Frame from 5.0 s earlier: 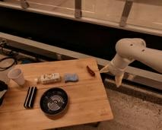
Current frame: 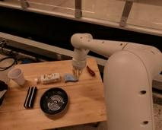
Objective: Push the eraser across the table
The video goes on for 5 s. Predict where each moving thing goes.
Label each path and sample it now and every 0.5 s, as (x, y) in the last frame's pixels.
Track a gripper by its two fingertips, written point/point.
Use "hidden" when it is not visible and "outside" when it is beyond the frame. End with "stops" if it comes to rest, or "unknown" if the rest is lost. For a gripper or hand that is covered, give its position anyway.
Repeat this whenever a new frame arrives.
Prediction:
robot's right gripper: (76, 79)/(77, 80) (71, 76)/(72, 77) (54, 73)/(55, 73) (43, 79)/(45, 79) (43, 80)/(44, 80) (43, 83)/(44, 83) (37, 83)/(38, 83) (37, 85)/(38, 85) (36, 86)/(37, 86) (39, 87)/(40, 87) (39, 89)/(40, 89)

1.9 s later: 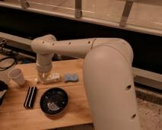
robot's right gripper: (43, 80)/(45, 80) (42, 82)/(43, 82) (38, 83)/(39, 83) (37, 84)/(38, 84) (36, 86)/(37, 86) (39, 87)/(40, 87) (40, 89)/(41, 89) (40, 89)/(41, 89) (38, 90)/(39, 90) (36, 93)/(38, 92) (38, 92)/(39, 92)

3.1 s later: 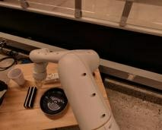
robot's right gripper: (39, 89)/(40, 89) (40, 89)/(41, 89) (37, 91)/(38, 91) (35, 93)/(38, 93) (36, 92)/(38, 92) (39, 93)/(40, 93) (38, 92)/(39, 92) (38, 92)/(39, 92) (37, 93)/(38, 93) stops

